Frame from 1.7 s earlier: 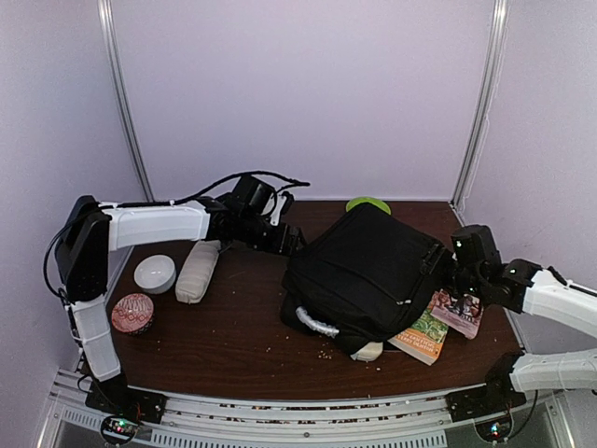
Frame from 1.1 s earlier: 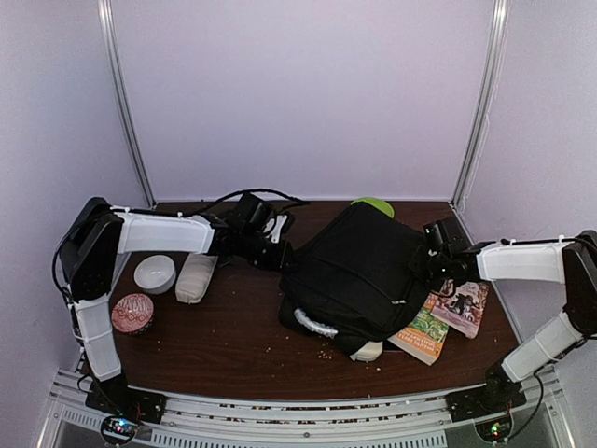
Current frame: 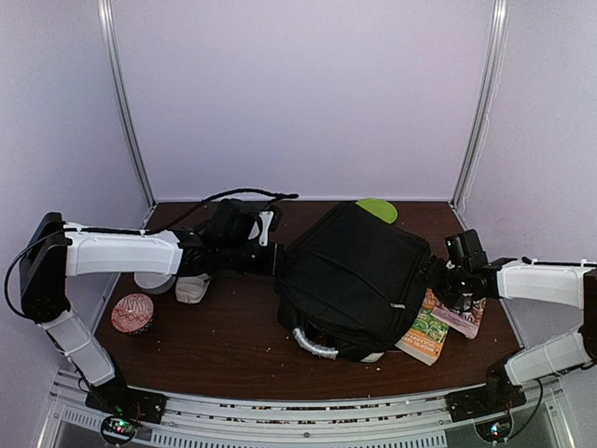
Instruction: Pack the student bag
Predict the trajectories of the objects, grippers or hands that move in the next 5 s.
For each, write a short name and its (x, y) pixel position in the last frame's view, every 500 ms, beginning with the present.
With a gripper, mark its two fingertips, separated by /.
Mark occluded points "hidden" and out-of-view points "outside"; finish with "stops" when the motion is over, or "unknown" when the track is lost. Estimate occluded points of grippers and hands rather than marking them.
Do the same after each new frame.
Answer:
black backpack: (353, 280) (335, 258) (314, 247) (302, 266) (302, 284) (298, 298) (298, 298) (298, 298) (286, 286) (274, 273) (272, 272)
cream glasses case: (370, 329) (370, 317) (369, 306) (367, 301) (366, 299) (365, 298) (365, 298) (365, 298) (359, 298) (353, 298) (353, 298)
left gripper: (298, 262)/(298, 259) (289, 257)/(289, 253) (283, 266)/(283, 261) (289, 297)/(291, 292) (287, 306)/(290, 299) (282, 322)/(292, 312) (315, 376)/(334, 370) (322, 378)/(332, 375) (302, 329)/(307, 326) (280, 289)/(287, 284) (296, 298)/(308, 284)
right gripper: (420, 276)/(425, 265) (392, 236)/(395, 228) (355, 207)/(356, 202) (318, 212)/(319, 207) (321, 215)/(323, 207) (353, 231)/(360, 219) (387, 274)/(399, 263) (393, 280)/(404, 269) (386, 279)/(399, 268) (389, 281)/(402, 270) (421, 294)/(434, 283)

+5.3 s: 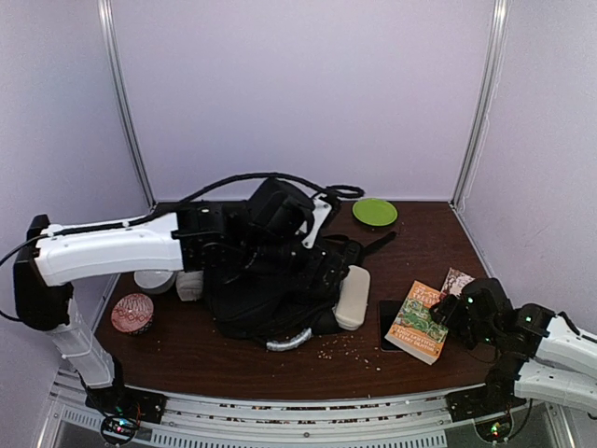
pink paperback book: (461, 302) (461, 302) (461, 302) (461, 302) (461, 302) (459, 298) (451, 297) (446, 294) (436, 300) (411, 302) (402, 305)
left gripper: (334, 291)/(345, 273) (364, 313)/(378, 296) (363, 313)/(377, 294) (366, 313)/(379, 295) (366, 313)/(379, 295) (362, 318)/(376, 299) (357, 310)/(370, 290) (344, 310)/(356, 291) (338, 312)/(350, 294) (333, 311)/(346, 292) (341, 313)/(353, 294)
right gripper: (429, 313)/(441, 301) (445, 308)/(459, 299) (459, 283)/(470, 276) (478, 296)/(488, 287) (473, 303)/(483, 298) (473, 308)/(480, 305) (470, 291)/(480, 287) (437, 283)/(448, 290) (425, 287)/(433, 292) (418, 290)/(425, 294) (416, 299)/(422, 303)

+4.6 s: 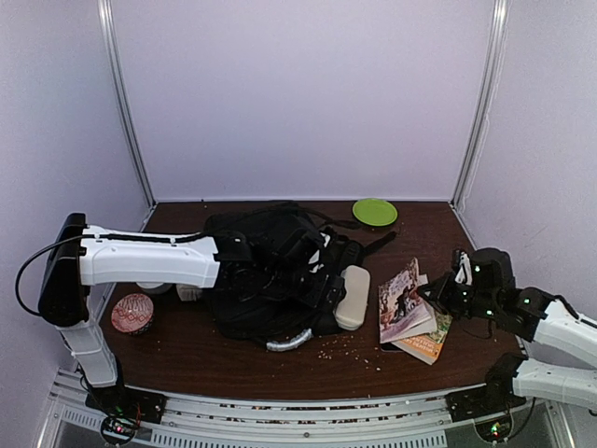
pink paperback book: (406, 302) (401, 306) (397, 309) (395, 309) (391, 298) (380, 250) (354, 243) (333, 255) (323, 236) (314, 218) (331, 216)
left gripper: (332, 311)/(345, 292) (343, 313)/(355, 295) (354, 316)/(365, 298) (354, 317)/(365, 298) (347, 306)/(356, 289) (321, 261)/(322, 249) (319, 232)/(313, 228) (320, 230)/(314, 230) (308, 212)/(303, 213) (297, 195)/(293, 197) (288, 206)/(280, 206)
right gripper: (417, 290)/(424, 295) (415, 301)/(422, 305) (413, 312)/(421, 316) (411, 315)/(417, 318) (408, 306)/(413, 309) (404, 262)/(409, 265) (382, 257)/(387, 259) (364, 267)/(368, 269) (361, 257)/(365, 259) (358, 247)/(362, 250) (365, 239)/(370, 242)

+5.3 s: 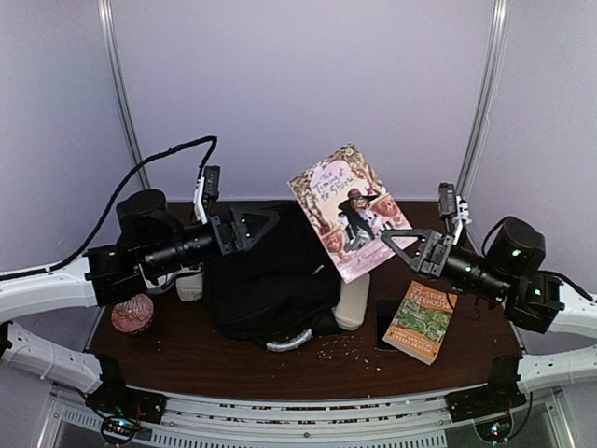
black backpack: (272, 272) (272, 272) (272, 272) (272, 272) (268, 273) (268, 274) (269, 274) (270, 274) (265, 278) (278, 277) (286, 269)
pink paperback book: (353, 213) (379, 249) (386, 258) (385, 260) (350, 279) (323, 280) (299, 273) (276, 253) (264, 258) (278, 259) (290, 268)
off-white fabric pencil pouch: (191, 268) (191, 268) (191, 268) (191, 268) (191, 268) (191, 268) (191, 268) (189, 270) (175, 279) stops
white bowl: (155, 273) hidden hidden (155, 273) (155, 273) (155, 273) (155, 273) (155, 273) (138, 278) stops
left gripper: (278, 217)/(268, 216) (286, 320)/(298, 310) (289, 342)/(299, 335) (279, 319)/(284, 315) (268, 273)/(273, 270) (265, 259)/(269, 256) (264, 259)/(268, 255) (266, 252)/(269, 248) (271, 256)/(274, 252) (288, 240)/(290, 237) (297, 230)/(299, 227)
right gripper: (382, 234)/(385, 237) (399, 265)/(403, 267) (404, 273)/(408, 274) (404, 274)/(408, 276) (382, 292)/(386, 294) (358, 289)/(361, 291) (331, 278)/(334, 281) (300, 257)/(303, 259) (288, 261)/(290, 264) (298, 264)/(301, 267) (309, 275)/(312, 277)

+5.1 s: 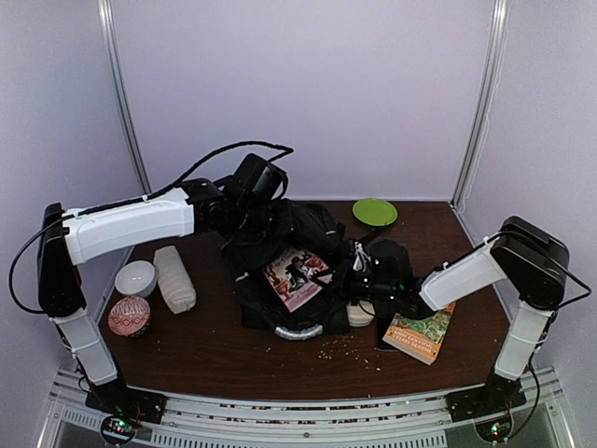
black backpack: (287, 267) (289, 267) (292, 269) (302, 276) (308, 280) (310, 281) (315, 282) (325, 280) (326, 279) (320, 276) (295, 272)
pink paperback book: (292, 271) (308, 278) (315, 280) (304, 272) (308, 263) (312, 264) (318, 273) (325, 271) (320, 270) (317, 265) (295, 259)
left gripper: (298, 229)/(300, 225) (294, 234)/(296, 230) (295, 247)/(297, 243) (307, 251)/(309, 248) (315, 256)/(317, 252) (314, 262)/(316, 258) (310, 261)/(312, 257) (313, 257)/(315, 253) (315, 256)/(316, 253) (306, 251)/(308, 247) (277, 247)/(279, 244)
right gripper: (312, 277)/(314, 280) (324, 279)/(327, 282) (337, 284)/(339, 286) (320, 274)/(323, 277) (323, 269)/(326, 272) (328, 270)/(332, 272) (333, 274)/(337, 276) (342, 270)/(345, 273) (340, 271)/(346, 272) (339, 265)/(350, 258) (371, 264)/(384, 255)

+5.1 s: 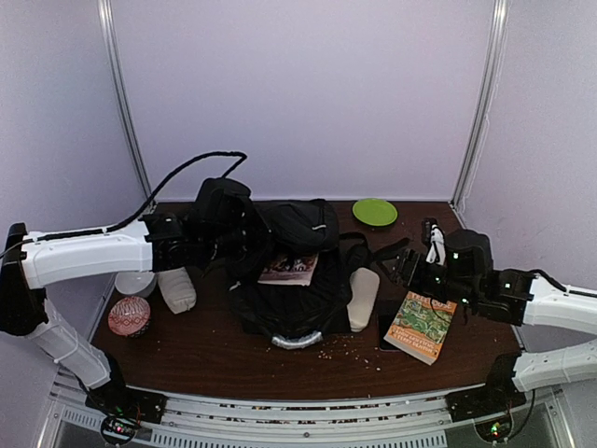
black backpack: (289, 271) (279, 278) stops
pink paperback book: (290, 258) (283, 268) (283, 268) hidden hidden hidden hidden hidden hidden hidden hidden
orange paperback book: (421, 322) (421, 322) (421, 322) (421, 322) (419, 310) (417, 296) (414, 282) (401, 267) (387, 258) (375, 260) (341, 243)
left gripper: (271, 246)/(272, 243) (282, 264)/(283, 259) (284, 274)/(285, 263) (279, 283)/(278, 269) (289, 280)/(288, 265) (301, 275)/(301, 260) (315, 269)/(314, 255) (342, 254)/(337, 245) (367, 247)/(360, 243) (366, 246)/(361, 245) (332, 230)/(327, 230)
right gripper: (378, 264)/(392, 255) (393, 289)/(406, 279) (435, 300)/(447, 290) (429, 313)/(441, 314) (431, 305)/(441, 309) (435, 297)/(442, 300) (437, 287)/(441, 291) (427, 270)/(430, 274) (415, 258)/(419, 260) (407, 256)/(411, 259) (426, 237)/(417, 245)

